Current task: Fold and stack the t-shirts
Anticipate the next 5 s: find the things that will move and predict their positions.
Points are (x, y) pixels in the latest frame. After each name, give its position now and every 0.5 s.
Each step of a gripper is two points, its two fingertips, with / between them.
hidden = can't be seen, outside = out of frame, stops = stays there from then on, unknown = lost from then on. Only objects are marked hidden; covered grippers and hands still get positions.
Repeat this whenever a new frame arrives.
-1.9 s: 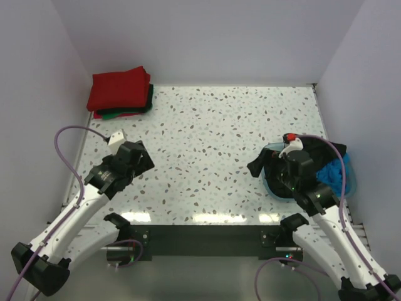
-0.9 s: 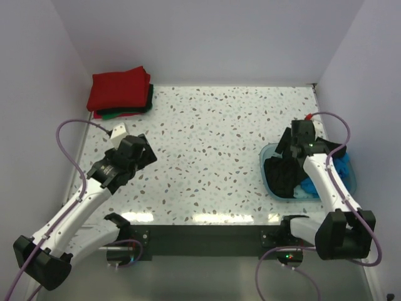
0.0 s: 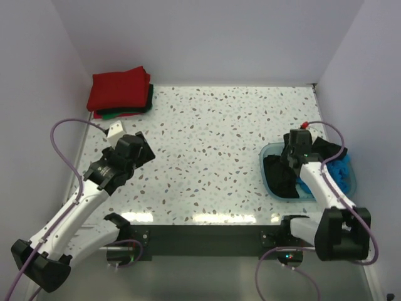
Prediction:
black t-shirt: (300, 166) (307, 127) (218, 108) (208, 164) (208, 165) (208, 165) (206, 165) (206, 167) (197, 143) (186, 132) (188, 143)
robot's left gripper: (128, 160)/(149, 150) (127, 159)/(149, 148) (116, 157)/(135, 142) (119, 162)/(137, 149) (133, 172)/(151, 161) (135, 174)/(153, 163) (149, 172)/(166, 162) (172, 160)/(172, 160) (132, 121)/(132, 121) (52, 109)/(52, 109) (102, 103)/(106, 100)
robot's right gripper: (288, 159)/(288, 159) (322, 90)/(322, 90) (211, 75)/(212, 75) (237, 139)/(258, 134) (187, 160)/(204, 148) (188, 163)/(188, 163) (215, 155)/(215, 155) (238, 168)/(238, 168) (273, 130)/(273, 130) (302, 112)/(302, 112) (266, 111)/(273, 112)

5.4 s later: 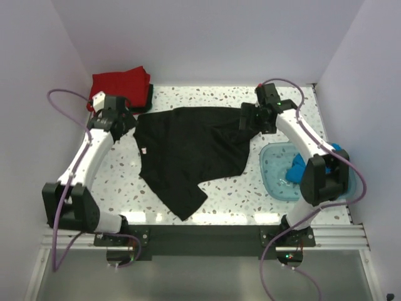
black t-shirt: (189, 152) (189, 152) (185, 152) (180, 152) (179, 152) (179, 152) (177, 149) (176, 147) (175, 146) (175, 146) (178, 146)
robot's left gripper: (111, 138)/(130, 125) (140, 166)/(159, 158) (135, 164)/(152, 153) (122, 163)/(139, 150) (140, 190)/(158, 180) (142, 186)/(161, 176) (138, 182)/(157, 172) (134, 176)/(152, 165) (131, 182)/(149, 170) (131, 201)/(150, 190) (145, 187)/(145, 187)
robot's right gripper: (241, 130)/(262, 132) (220, 146)/(240, 143) (197, 160)/(216, 157) (197, 153)/(218, 150) (228, 156)/(245, 157) (230, 149)/(233, 150) (227, 128)/(227, 128) (206, 116)/(214, 114) (220, 124)/(233, 123) (221, 139)/(227, 139) (229, 145)/(229, 145)

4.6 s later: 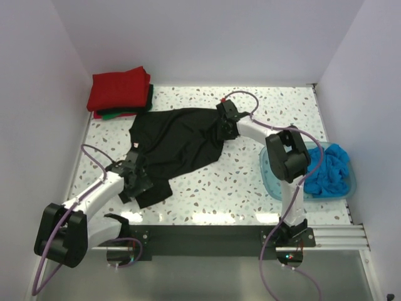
black t-shirt: (175, 146) (179, 145) (189, 151) (193, 152) (193, 152) (192, 151) (186, 141) (175, 157) (185, 172) (188, 166) (188, 163)
robot's left gripper: (132, 201)/(148, 191) (144, 184)/(144, 184) (136, 170)/(136, 170) (134, 173)/(134, 173) (133, 173)/(133, 173) (132, 171)/(132, 171) (102, 123)/(102, 123) (53, 104)/(53, 104) (137, 109)/(137, 109) (145, 116)/(145, 116) (138, 115)/(138, 115)
robot's right gripper: (221, 138)/(225, 138) (232, 145)/(232, 145) (243, 174)/(245, 174) (238, 190)/(258, 190) (235, 186)/(250, 188) (239, 181)/(240, 181) (262, 135)/(262, 135) (280, 129)/(280, 129) (241, 124)/(241, 124) (235, 115)/(235, 115) (237, 115)/(237, 115)

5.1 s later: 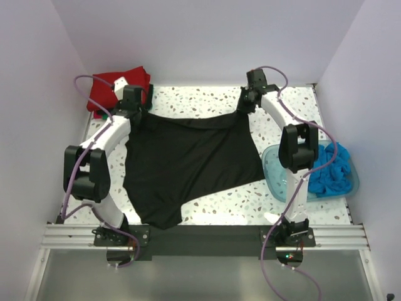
black t-shirt: (188, 163) (188, 161) (188, 161) (188, 155) (187, 147) stops
robot's left gripper: (138, 111)/(138, 111) (129, 108)/(146, 97) (139, 162)/(158, 153) (137, 151)/(154, 142) (138, 135)/(155, 127) (129, 176)/(147, 163) (130, 200)/(145, 188) (131, 193)/(139, 187) (135, 181)/(135, 181) (123, 179)/(123, 179) (123, 179)/(123, 179)
robot's right gripper: (237, 112)/(237, 112) (232, 106)/(249, 112) (216, 148)/(235, 148) (216, 161)/(235, 161) (213, 154)/(232, 154) (227, 158)/(247, 161) (229, 158)/(249, 163) (230, 159)/(250, 164) (231, 161)/(252, 165) (225, 173)/(246, 175) (236, 174)/(253, 180)

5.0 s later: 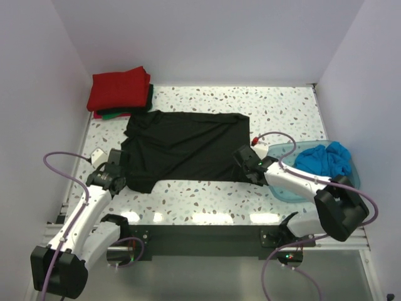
black t-shirt: (185, 149) (185, 149) (185, 147) (181, 136) (163, 162) (180, 177) (189, 174) (189, 171) (189, 173) (189, 176) (189, 177)
robot's left gripper: (123, 179)/(123, 179) (124, 179)/(124, 179) (124, 174)/(124, 174) (75, 114)/(75, 114) (10, 110)/(10, 110) (111, 91)/(111, 91) (145, 109)/(145, 109) (145, 111)/(145, 111) (137, 134)/(137, 134) (136, 154)/(136, 154) (130, 185)/(143, 174)
robot's right gripper: (236, 174)/(253, 180) (239, 175)/(248, 178) (245, 173)/(245, 173) (270, 122)/(270, 122) (300, 122)/(300, 122) (263, 121)/(263, 121) (247, 122)/(247, 122) (245, 114)/(245, 114) (251, 123)/(251, 123) (254, 134)/(254, 134) (253, 139)/(255, 139)

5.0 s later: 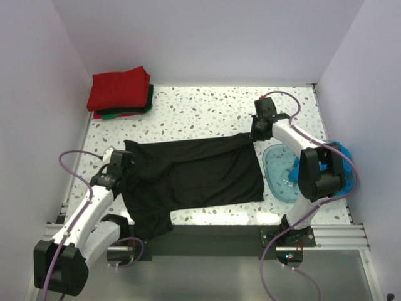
black t-shirt: (189, 177) (189, 177) (188, 177) (186, 170) (186, 156) stops
robot's left gripper: (132, 183)/(142, 175) (126, 170)/(143, 155) (141, 148)/(157, 137) (138, 137)/(154, 126) (143, 122)/(158, 111) (141, 122)/(156, 111) (134, 150)/(153, 139) (132, 200)/(150, 187) (136, 199)/(149, 189) (147, 194)/(147, 194) (145, 197)/(145, 197)
robot's right gripper: (254, 139)/(254, 139) (244, 136)/(261, 139) (222, 137)/(241, 138) (228, 135)/(246, 138) (231, 121)/(249, 125) (233, 119)/(251, 123) (230, 135)/(250, 135) (237, 152)/(258, 154) (240, 153)/(261, 155) (242, 158)/(264, 161) (238, 174)/(257, 176)

